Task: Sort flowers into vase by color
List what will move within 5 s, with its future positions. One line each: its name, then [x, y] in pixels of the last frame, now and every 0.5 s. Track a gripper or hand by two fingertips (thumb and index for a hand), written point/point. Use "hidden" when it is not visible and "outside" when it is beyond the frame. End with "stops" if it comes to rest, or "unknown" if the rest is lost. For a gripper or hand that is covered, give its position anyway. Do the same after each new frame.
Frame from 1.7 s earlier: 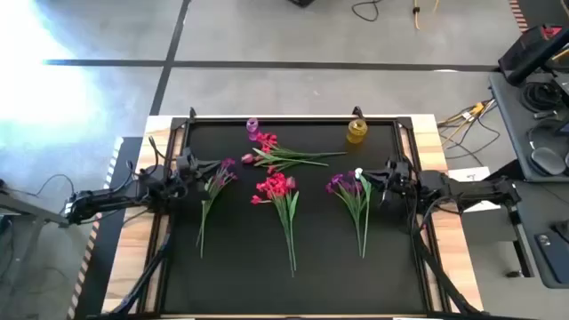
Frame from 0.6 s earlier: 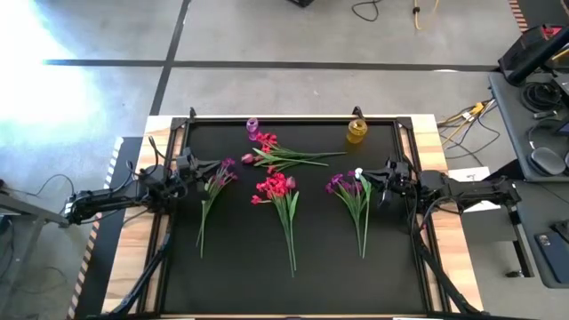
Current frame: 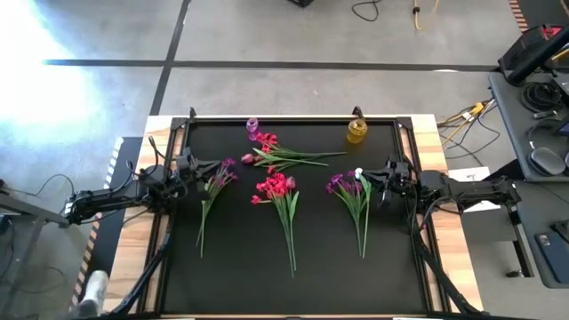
red flower sprig: [288, 152] [288, 152] [288, 152] [288, 152] [288, 152] [288, 152] [288, 152] [288, 152] [289, 149] [291, 134] [305, 108]
right gripper: [361, 174]/[361, 172] [367, 172]/[367, 169] [372, 169]/[372, 166] [354, 166]/[354, 159] [330, 161]/[330, 151] [309, 159]/[309, 145] [305, 162]/[305, 148] [303, 160]/[303, 152] [304, 154]/[304, 150] [303, 137]/[304, 133] [316, 119]/[318, 116]

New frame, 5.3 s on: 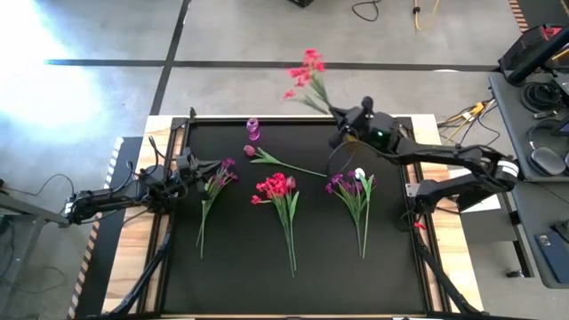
red flower sprig: [319, 90] [342, 72] [340, 65] [341, 68] [351, 71] [367, 81] [383, 93] [378, 91] [379, 92] stops
right gripper: [330, 110]/[333, 108] [348, 93]/[351, 92] [343, 84]/[347, 83] [343, 87]/[347, 85] [352, 90]/[356, 89] [357, 99]/[366, 96] [358, 110]/[376, 104] [356, 111]/[373, 105] [356, 118]/[371, 112] [357, 135]/[367, 125] [354, 156]/[359, 143]
hand on the right: outside [384, 314]/[390, 300] [376, 289]/[382, 276] [377, 290]/[382, 276] [386, 299]/[392, 286] [398, 309]/[404, 297] [407, 318]/[413, 308] [404, 318]/[409, 309] outside outside outside

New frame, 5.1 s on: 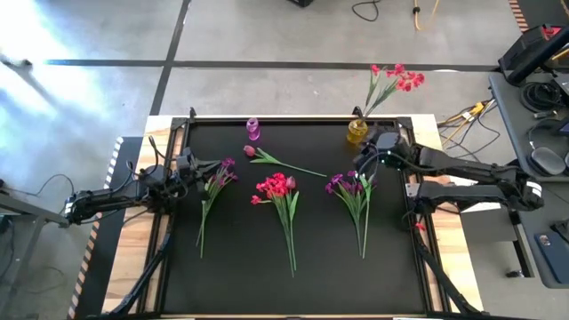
left gripper: [221, 161]/[221, 164] [220, 159]/[220, 162] [222, 164]/[221, 166] [222, 175]/[219, 180] [217, 193]/[209, 201] [212, 216]/[196, 224] [213, 223]/[196, 229] [213, 226]/[196, 229] [208, 225]/[197, 226] [202, 223]/[198, 223] [211, 226]/[196, 224]
right gripper: [353, 160]/[357, 148] [341, 151]/[342, 147] [330, 149]/[330, 146] [325, 150]/[325, 147] [324, 149]/[324, 146] stops
hand on the left: outside outside outside [25, 60]/[31, 62] [59, 140]/[67, 140] [62, 240]/[69, 233] outside outside outside outside outside

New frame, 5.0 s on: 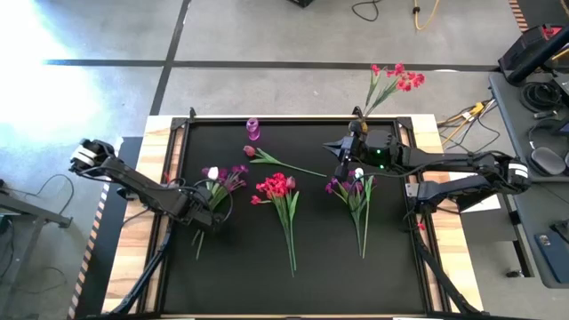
white tulip: [207, 201] [211, 201] [231, 187] [252, 172] [272, 154] [287, 152] [288, 152] [303, 141] [331, 120] [359, 97] [361, 96]
left gripper: [211, 226]/[196, 224] [203, 224]/[199, 223] [225, 205]/[223, 207] [248, 187]/[246, 190] [269, 168]/[269, 172] [285, 167]/[284, 170] [290, 166]/[289, 170] [291, 160]/[289, 169] [289, 154]/[285, 169] [284, 154]/[282, 168] [284, 155]/[281, 169]
right gripper: [322, 147]/[322, 144] [322, 147]/[322, 144] [321, 156]/[321, 153] [321, 166]/[321, 163] [306, 170]/[306, 162] [289, 169]/[290, 157] [286, 166]/[288, 159] [302, 149]/[304, 146] [330, 125]/[332, 122] [356, 100]/[359, 97] [357, 96]/[361, 94]

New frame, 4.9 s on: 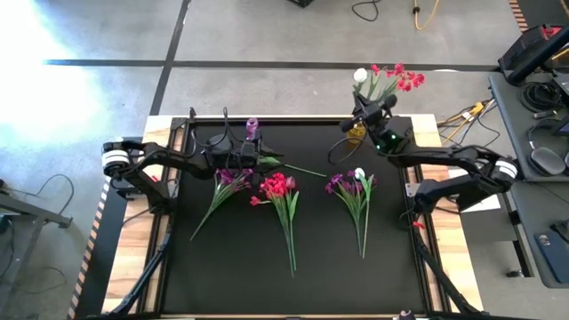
right gripper: [357, 96]/[360, 94] [360, 97]/[364, 95] [362, 98]/[366, 96] [360, 102]/[366, 100] [356, 104]/[369, 101] [351, 103]/[367, 98] [347, 103]/[365, 95] [347, 103]/[365, 95] [347, 102]/[366, 94] [348, 108]/[366, 99] [348, 116]/[366, 106]

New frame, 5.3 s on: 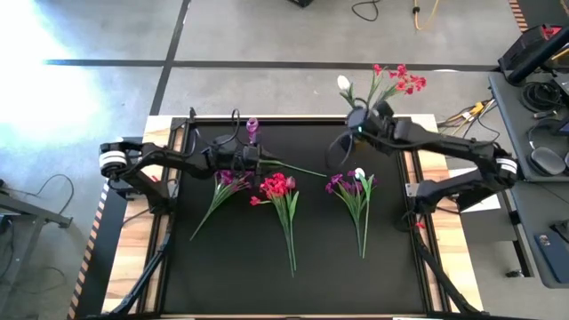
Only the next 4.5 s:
purple flower sprig: [222, 193] [222, 193] [222, 193] [222, 193] [223, 193] [224, 192] [232, 154] [243, 104] [251, 89] [249, 88]
left gripper: [283, 158]/[280, 172] [260, 172]/[250, 186] [234, 191]/[219, 201] [224, 204]/[208, 205] [220, 206]/[209, 204] [214, 205]/[212, 203] [225, 167]/[222, 165] [244, 118]/[243, 115] [254, 104]/[252, 101] [252, 100]/[251, 98]
right gripper: [348, 122]/[365, 111] [342, 155]/[352, 143] [340, 165]/[347, 153] stops

